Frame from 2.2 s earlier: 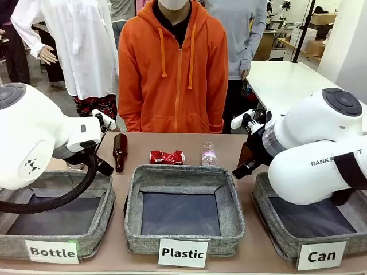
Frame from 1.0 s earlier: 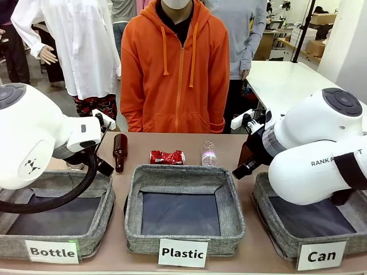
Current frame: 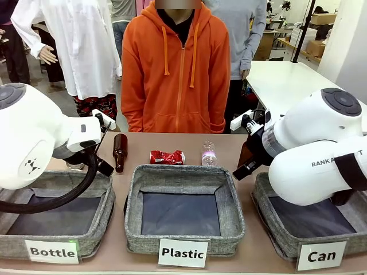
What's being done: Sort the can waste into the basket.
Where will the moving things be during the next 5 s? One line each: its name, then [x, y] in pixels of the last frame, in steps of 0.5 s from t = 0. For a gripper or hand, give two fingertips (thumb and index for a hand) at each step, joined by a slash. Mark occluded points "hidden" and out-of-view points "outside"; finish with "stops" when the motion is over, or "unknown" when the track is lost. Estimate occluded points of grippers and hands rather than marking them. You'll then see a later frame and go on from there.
small plastic bottle with blue cap: [209, 156] [209, 156] [209, 156] [209, 156] [209, 156] [209, 156] [209, 156] [208, 152] [205, 144] [196, 132] [172, 123]
hand on the left: outside outside outside outside outside outside outside outside outside [159, 124]/[156, 128] [162, 116]/[159, 125]
hand on the right: outside outside outside outside outside [205, 133]/[208, 137] [202, 128]/[205, 133] [199, 127]/[205, 132] [197, 130]/[208, 135] [189, 126]/[203, 135] [184, 119]/[190, 128]
robot's left gripper: [110, 175]/[90, 161] [101, 161]/[79, 155] [11, 121]/[4, 134] outside outside outside stops
robot's right gripper: [253, 161]/[234, 175] [265, 143]/[245, 154] [337, 124]/[336, 110] outside outside outside [310, 127]/[297, 117] [267, 130]/[246, 131] [260, 129]/[237, 131] [328, 151]/[310, 141] outside

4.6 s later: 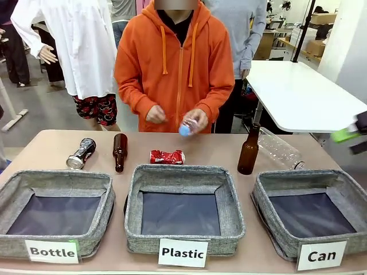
small plastic bottle with blue cap: [190, 125] [167, 122] [151, 127] [158, 197] [165, 211] [167, 211] [167, 211] [166, 212] stops
brown glass bottle: [249, 151] [249, 151] [249, 151] [249, 151] [249, 151] [249, 151] [249, 151] [249, 151] [249, 151] [249, 151] [231, 139]
hand on the left: [166, 119]/[163, 122] [161, 116]/[158, 126] [160, 123]/[149, 137] [165, 183]/[148, 197] [164, 131]/[157, 140] [166, 107]/[161, 115] [168, 98]/[164, 105] [172, 95]/[168, 101] [178, 96]/[173, 102] [180, 96]/[179, 101] [180, 102]/[180, 108]
hand on the right: [184, 120]/[195, 132] [183, 119]/[189, 127] [185, 120]/[187, 123] [189, 119]/[190, 123] [188, 120]/[191, 123] outside outside outside outside outside [220, 142]/[232, 153]
robot's right gripper: [346, 153]/[330, 139] outside [309, 146]/[284, 139] [268, 134]/[241, 136] outside/[358, 126] outside [300, 145]/[272, 138] [254, 142]/[223, 147] [247, 145]/[215, 148] [210, 137]/[176, 139] [265, 137]/[230, 138]

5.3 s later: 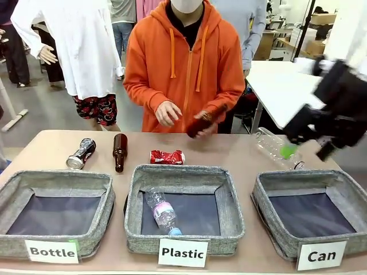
brown glass bottle: [205, 121] [164, 115] [82, 176] [53, 211] stops
large clear plastic bottle: [278, 150] [278, 150] [278, 150] [278, 150] [278, 150] [278, 150] [278, 150] [278, 150] [278, 150] [278, 150] [264, 147]
hand on the left: [182, 114]/[177, 120] [160, 112]/[156, 125] [93, 166]/[71, 178] [65, 190]/[41, 197] [97, 159]/[82, 166] [153, 117]/[148, 123] [167, 108]/[164, 115] [166, 109]/[163, 115] [172, 108]/[169, 116] [176, 111]/[173, 117] [175, 111]/[172, 118]
hand on the right: [195, 117]/[198, 135] [183, 112]/[177, 122] [179, 110]/[177, 117] [177, 107]/[176, 115] [176, 112]/[175, 121] [174, 121]/[176, 129] [172, 123]/[174, 131] [170, 117]/[170, 127] [192, 121]/[194, 128] [225, 128]/[236, 130] [242, 139]/[264, 138]
robot's right gripper: [318, 159]/[283, 155] [334, 133]/[321, 120] [302, 127]/[277, 117] [237, 115]/[209, 113] [203, 131]/[176, 133] [198, 139]/[172, 141] [192, 148]/[168, 152] [192, 145]/[177, 155] [184, 149]/[184, 163] [181, 148]/[182, 162] [176, 139]/[180, 154]

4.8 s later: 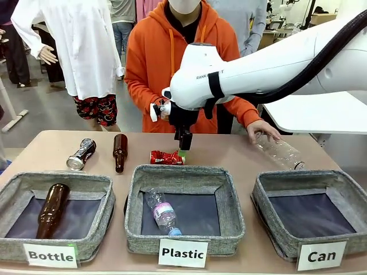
small plastic bottle with blue cap: [163, 212] [163, 212] [163, 212] [160, 212] [157, 212] [151, 212] stops
large clear plastic bottle: [278, 150] [244, 144] [222, 142] [203, 170] [184, 198] [185, 207] stops
hand on the left: [175, 111]/[173, 117] [175, 112]/[172, 118] [172, 112]/[169, 117] [172, 112]/[171, 116] [171, 111]/[172, 115] [175, 110]/[176, 114] [174, 108]/[175, 112] [171, 107]/[171, 111] [169, 107]/[169, 111] stops
hand on the right: [253, 143]/[277, 140] [224, 132]/[244, 135] [207, 129]/[231, 134] [203, 153]/[216, 161] [199, 176]/[202, 189] [205, 129]/[206, 136] outside outside outside outside outside
robot's right gripper: [178, 143]/[180, 157] [178, 139]/[183, 155] [167, 130]/[168, 146] [152, 85]/[142, 101] [264, 28]/[249, 29] outside outside [365, 150]/[339, 134] [278, 128]/[251, 134] [225, 132]/[201, 139] [212, 137]/[188, 141]

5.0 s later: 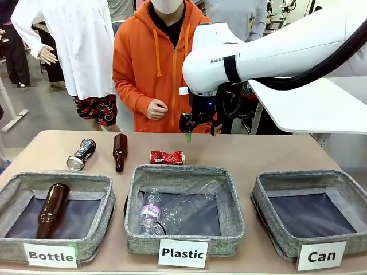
brown glass bottle: [52, 211] [52, 211] [52, 211] [52, 211] [52, 211] [48, 212] [43, 213] stops
brown glass bottle: [120, 152] [120, 152] [120, 152] [96, 144] [75, 177] [68, 207] [71, 215] stops
hand on the left: [167, 107]/[167, 111] [143, 116]/[139, 121] [130, 143]/[112, 150] [106, 133]/[87, 141] [85, 160]/[64, 171] [75, 179]/[58, 189] [79, 157]/[68, 164] outside outside outside outside
robot's right gripper: [212, 137]/[188, 141] [203, 134]/[188, 144] [189, 136]/[190, 150] [188, 136]/[189, 151] [186, 139]/[187, 154] [183, 146]/[184, 160] [181, 151]/[182, 163] [177, 152]/[179, 163] [176, 152]/[178, 163] [176, 152]/[177, 163] [176, 155]/[177, 164]

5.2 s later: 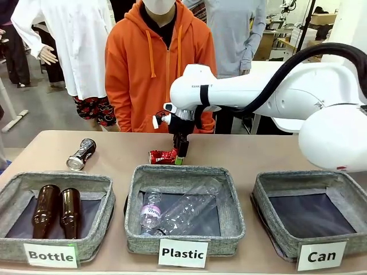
crushed red can: [166, 157] [167, 155] [168, 149] [171, 131] [207, 124] [278, 147] [316, 175] [317, 202] [319, 223] [317, 221] [317, 221]
robot's right gripper: [175, 161]/[175, 163] [173, 163]/[173, 164] [172, 164]/[173, 166] [178, 145]/[178, 147] [217, 132]/[218, 134] [303, 156]/[308, 158] [324, 183]/[342, 195] [319, 180]/[336, 191] [299, 172]/[310, 181] [270, 142]/[275, 131] [280, 129]/[287, 109]

